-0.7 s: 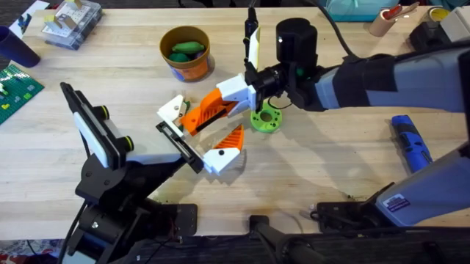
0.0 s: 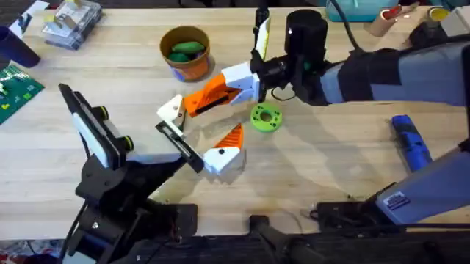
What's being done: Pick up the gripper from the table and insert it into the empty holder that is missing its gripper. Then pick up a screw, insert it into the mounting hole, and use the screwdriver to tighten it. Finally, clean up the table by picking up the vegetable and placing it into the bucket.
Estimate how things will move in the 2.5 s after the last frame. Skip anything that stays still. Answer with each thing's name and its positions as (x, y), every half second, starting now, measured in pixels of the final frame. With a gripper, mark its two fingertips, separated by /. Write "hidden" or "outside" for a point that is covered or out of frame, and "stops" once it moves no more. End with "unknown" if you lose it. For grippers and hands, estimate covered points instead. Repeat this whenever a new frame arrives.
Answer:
orange gripper finger: (201, 101) (197, 103) (191, 104) (184, 103) (183, 103) (189, 105)
robot's left gripper: (211, 99)/(242, 125) (211, 100)/(242, 125) (208, 98)/(240, 122) (202, 95)/(235, 117) (201, 95)/(234, 116) (210, 99)/(241, 124)
robot's right gripper: (207, 95)/(207, 95) (205, 96)/(205, 96) (188, 99)/(188, 99) (177, 97)/(177, 97) (176, 96)/(176, 97) (159, 98)/(172, 114)

